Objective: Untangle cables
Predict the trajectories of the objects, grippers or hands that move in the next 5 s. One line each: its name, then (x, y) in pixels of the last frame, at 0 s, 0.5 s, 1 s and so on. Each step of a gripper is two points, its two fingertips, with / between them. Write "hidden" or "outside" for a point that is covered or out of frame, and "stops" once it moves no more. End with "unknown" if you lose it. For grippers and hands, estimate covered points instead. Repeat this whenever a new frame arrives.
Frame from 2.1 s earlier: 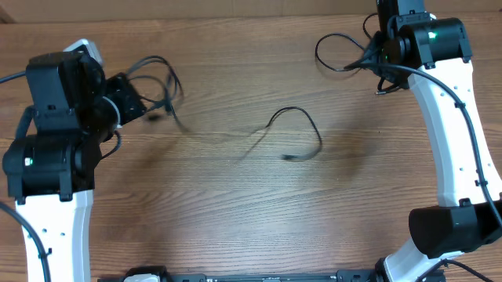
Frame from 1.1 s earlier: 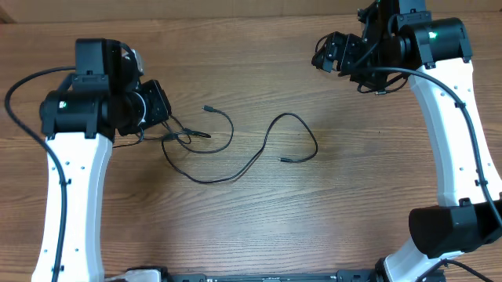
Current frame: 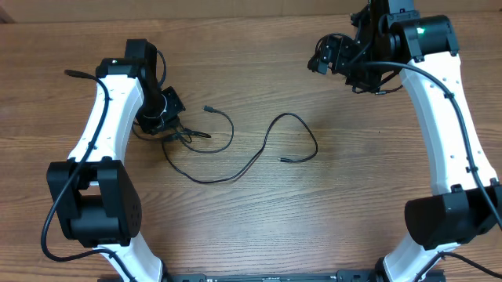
black cable with a kinked hook-shaped end: (234, 153) (221, 134) (212, 103) (182, 106) (191, 121) (200, 139) (208, 133) (216, 121) (226, 125) (245, 125) (264, 125)
shorter black USB cable: (184, 133) (183, 98) (165, 57) (143, 63) (162, 80) (166, 102) (182, 95) (202, 82) (204, 90) (214, 87) (225, 85)
robot's left gripper: (176, 126)/(177, 126) (165, 61)/(165, 61) (108, 13)/(108, 13) outside outside (142, 36)/(143, 35) (178, 41)/(178, 41) (220, 22)/(220, 22) (196, 46)/(196, 46) (190, 50)/(190, 50) (240, 32)/(240, 32)
robot's right gripper: (313, 71)/(347, 83) (299, 87)/(332, 96) (263, 104)/(297, 107) (252, 109)/(286, 111) (232, 117)/(266, 111) (206, 107)/(238, 101) (187, 113)/(211, 110) (189, 120)/(217, 115) (206, 114)/(234, 114) (233, 87)/(257, 94) (210, 111)/(240, 111)

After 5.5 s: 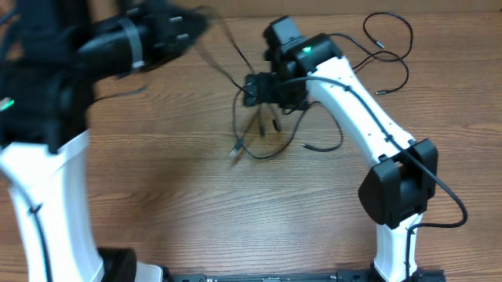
black cable with a kinked hook-shaped end: (282, 125) (320, 115) stops
shorter black USB cable: (235, 82) (140, 84) (98, 143) (199, 108) (192, 132) (196, 130) (171, 137) (156, 143) stops
robot's left gripper: (188, 24)/(188, 24) (71, 72)/(71, 72) (101, 77)/(102, 77) (163, 70)/(163, 70) (171, 78)/(173, 77) (151, 83)/(177, 73) (121, 88)/(167, 70) (105, 89)/(151, 69) (145, 90)/(183, 75) (158, 92)/(200, 78) (159, 92)/(201, 79)
robot's right gripper: (254, 104)/(290, 105) (314, 87)/(351, 97) (300, 84)/(335, 94) (299, 84)/(333, 94) (298, 85)/(332, 95) (293, 85)/(327, 95) (292, 85)/(327, 94) (294, 85)/(328, 94) (296, 65)/(331, 72) (294, 74)/(317, 74) (303, 83)/(303, 83)

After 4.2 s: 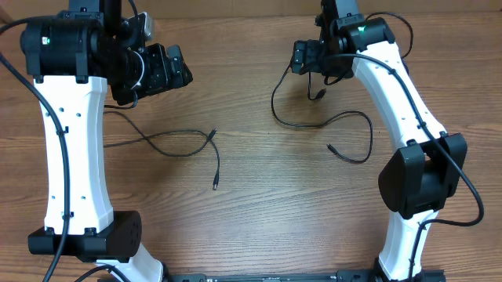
black cable with a kinked hook-shaped end: (322, 114) (322, 114) (319, 112) (318, 93) (288, 86) (283, 87) (284, 88) (287, 87) (291, 98) (253, 98) (243, 95)
robot's left gripper: (154, 91)/(191, 78) (159, 92)/(201, 79) (159, 92)/(201, 79) (159, 92)/(201, 79) (159, 92)/(201, 78) (208, 93)/(247, 95) (230, 76)/(261, 84) (250, 83)/(256, 84) (255, 87)/(255, 87) (214, 86)/(214, 86) (205, 84)/(205, 84)
robot's right gripper: (294, 67)/(328, 69) (296, 80)/(311, 80) (300, 77)/(300, 77) (304, 34)/(304, 34) (290, 49)/(290, 49) (287, 50)/(287, 50) (284, 52)/(284, 52) (289, 49)/(289, 49) (302, 46)/(324, 48) (301, 75)/(345, 79) (256, 108)/(291, 97)

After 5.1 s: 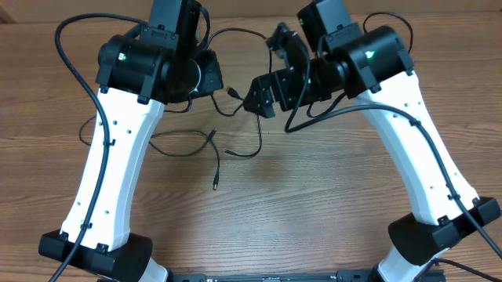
black cable with a kinked hook-shaped end: (243, 94) (239, 89) (237, 100) (236, 98) (241, 96) (264, 79) (291, 82) (298, 94) (299, 91) (279, 85) (270, 86)
robot's left gripper: (209, 81)/(209, 81) (210, 71)/(210, 71) (218, 70)/(218, 70) (215, 70)/(215, 69) (203, 90)/(226, 52) (177, 108)/(210, 77) (170, 111)/(204, 81) (169, 113)/(204, 82) (170, 111)/(207, 83) (219, 103)/(260, 101) (236, 76)/(277, 82)
robot's right gripper: (251, 113)/(284, 98) (231, 104)/(259, 76) (225, 104)/(240, 85) (232, 94)/(234, 91) (237, 76)/(237, 76) (269, 44)/(269, 44) (312, 30)/(312, 30) (307, 50)/(307, 50) (311, 51)/(311, 51) (295, 19)/(295, 19) (289, 26)/(289, 26)

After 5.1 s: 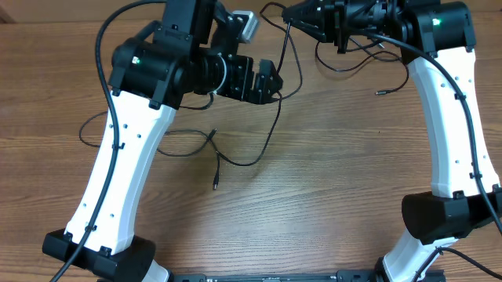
black cable with a kinked hook-shaped end: (271, 88) (271, 92) (276, 103) (273, 118) (277, 121) (276, 116) (278, 107) (320, 90) (312, 98) (358, 122) (340, 120)
robot's left gripper: (242, 77)/(281, 84) (267, 80)/(289, 89) (279, 80)/(280, 80) (278, 81)/(278, 81) (283, 84)/(283, 84) (284, 90)/(284, 90) (261, 85)/(294, 105) (219, 83)/(264, 86) (212, 84)/(258, 83) stops
robot's right gripper: (287, 25)/(287, 25) (286, 26)/(286, 26) (279, 30)/(279, 30) (277, 16)/(289, 39) (274, 36)/(286, 50) (269, 49)/(271, 51) (286, 45)/(286, 45) (326, 38)/(326, 38) (327, 51)/(327, 51) (374, 71)/(374, 71) (354, 77)/(354, 77)

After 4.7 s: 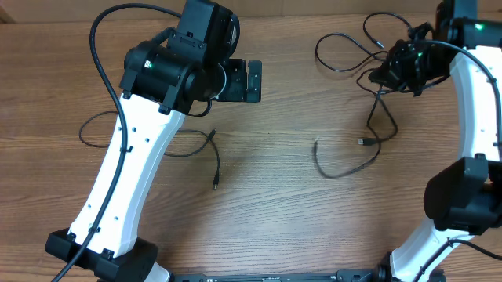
black cable with a kinked hook-shaped end: (366, 129) (323, 115) (317, 116) (353, 132) (368, 132) (374, 129) (371, 130) (372, 129) (367, 127) stops
robot's right gripper: (371, 80)/(371, 80) (327, 75)/(327, 75) (343, 67)/(343, 67) (383, 98)/(383, 98) (418, 106)/(420, 108) (425, 117)/(431, 122) (411, 118)/(439, 140) (406, 108)/(436, 132) (395, 66)/(422, 90) (334, 103)/(362, 110) (308, 145)/(325, 145)

